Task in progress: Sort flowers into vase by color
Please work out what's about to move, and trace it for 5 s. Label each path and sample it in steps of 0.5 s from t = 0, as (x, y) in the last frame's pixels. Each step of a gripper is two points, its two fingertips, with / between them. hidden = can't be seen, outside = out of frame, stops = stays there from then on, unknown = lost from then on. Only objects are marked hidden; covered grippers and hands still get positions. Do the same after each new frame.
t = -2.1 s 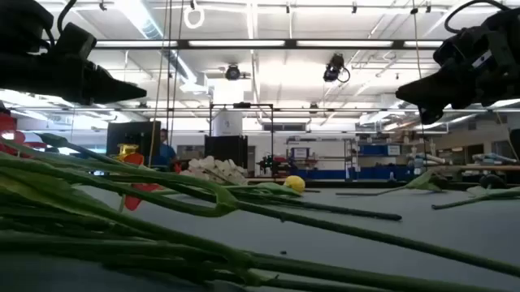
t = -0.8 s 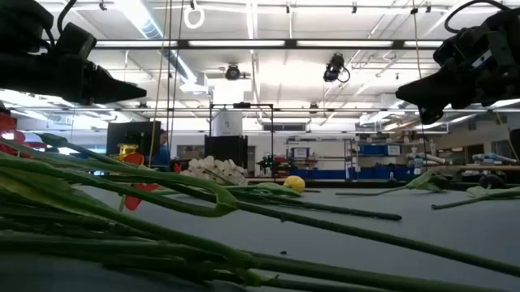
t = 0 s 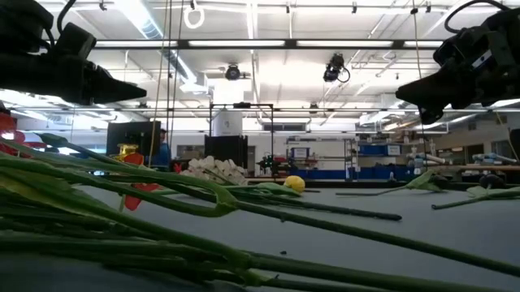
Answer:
robot's left gripper: (145, 94)/(145, 94) (146, 90)/(146, 89) (146, 87)/(146, 85) (148, 89)/(148, 86) (151, 111)/(153, 101) (150, 110)/(154, 101) (141, 135)/(149, 124) (141, 144)/(151, 132) (150, 143)/(161, 129) (181, 93)/(186, 76) (181, 77)/(185, 61)
robot's right gripper: (398, 93)/(395, 97) (389, 72)/(387, 76) (398, 37)/(397, 43) (382, 78)/(383, 84) (361, 84)/(365, 93) (369, 104)/(380, 111) (389, 126)/(404, 131) (430, 141)/(448, 142) (460, 172)/(481, 172) (477, 174)/(499, 172) (494, 172)/(517, 169)

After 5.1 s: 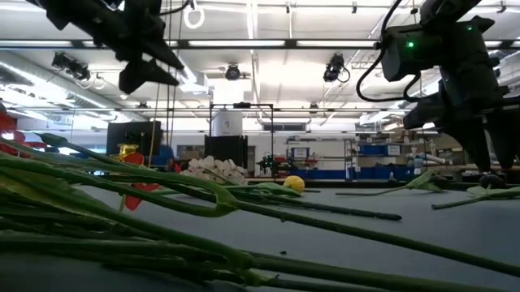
dark flower with long stem and leaf: (486, 194) (486, 194) (489, 195) (477, 195) (449, 190) (387, 143) (305, 70) (271, 50) (235, 53) (212, 39) (207, 36)
dark round flower with curved stem: (406, 185) (406, 185) (406, 185) (406, 185) (392, 185) (379, 185) (375, 185) stops
robot's left gripper: (177, 85)/(182, 70) (176, 89)/(181, 75) (176, 91)/(181, 79) (176, 90)/(181, 79) (177, 87)/(182, 74) (185, 73)/(189, 57) (186, 58)/(188, 41) (181, 52)/(179, 37) (177, 37)/(171, 20) (200, 11)/outside (214, 9)/outside
robot's right gripper: (491, 173)/(515, 170) outside (483, 207)/(508, 207) (485, 209)/(497, 209) (457, 201)/(459, 201) (370, 153)/(370, 153) (297, 65)/(297, 66) (277, 23)/(277, 23) (240, 10)/(240, 11) outside outside

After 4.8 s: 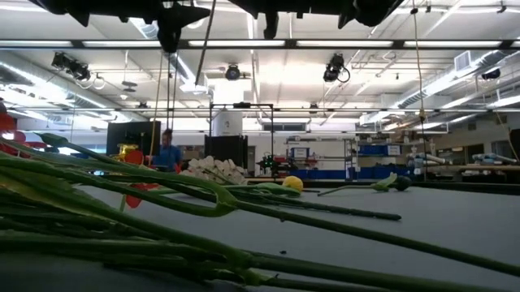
dark flower with long stem and leaf: (207, 35) (206, 36) (193, 34) hidden hidden hidden hidden hidden hidden hidden hidden
robot's left gripper: (210, 11)/outside (221, 11)/outside outside (184, 5)/(184, 5) outside outside outside outside outside outside outside
robot's right gripper: outside outside outside/(226, 2) outside outside outside outside outside stops

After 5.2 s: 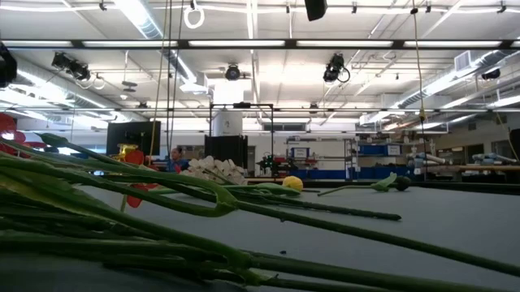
robot's right gripper: outside outside outside outside outside outside outside outside outside outside/(234, 1) outside

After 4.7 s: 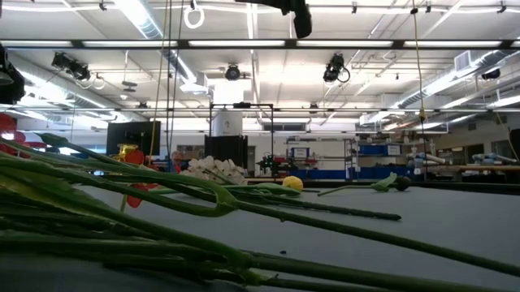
red flower sprig: (219, 177) (219, 177) (219, 177) (219, 177) (219, 177) (219, 177) (219, 177) (219, 177) (219, 177) (215, 164) (189, 101)
yellow flower with stem: (280, 187) (280, 187) (280, 187) (280, 187) (280, 187) (280, 187) (280, 187) (280, 187) (280, 187) (267, 184) (259, 185)
robot's left gripper: outside outside outside outside outside (138, 17)/outside (180, 34)/(180, 5) (154, 92)/(158, 73) (138, 115)/(145, 102) (138, 117)/(145, 104) (139, 103)/(146, 87)
robot's right gripper: outside/(236, 2) outside/(238, 1) (233, 41)/(246, 64) (235, 65)/(247, 85) (210, 114)/(227, 127) (243, 141)/(258, 147) (244, 140)/(257, 145) (256, 172)/(269, 174) (265, 193)/(274, 194) (258, 182)/(260, 183) (200, 115)/(201, 116)

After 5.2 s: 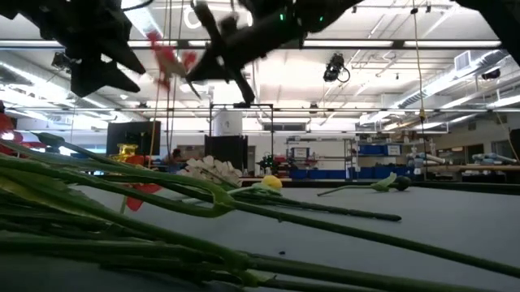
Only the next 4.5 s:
red flower sprig: (173, 65) (158, 28) (155, 24) (144, 31) (100, 34) (106, 42) (126, 33) (143, 26) hidden hidden
robot's left gripper: (139, 89)/(144, 71) (158, 46)/(158, 26) (156, 17)/(154, 6) outside (100, 12)/(99, 11) (105, 22)/(104, 21) (134, 19)/(133, 17) (109, 7)/(107, 5) outside outside
robot's right gripper: (184, 78)/(184, 79) (166, 42)/(166, 43) (161, 40)/(164, 43) (154, 30)/(169, 53) (163, 45)/(182, 70) outside/(153, 30) (135, 3)/(151, 36) (142, 22)/(149, 35) (141, 20)/(150, 38) (139, 20)/(149, 39)

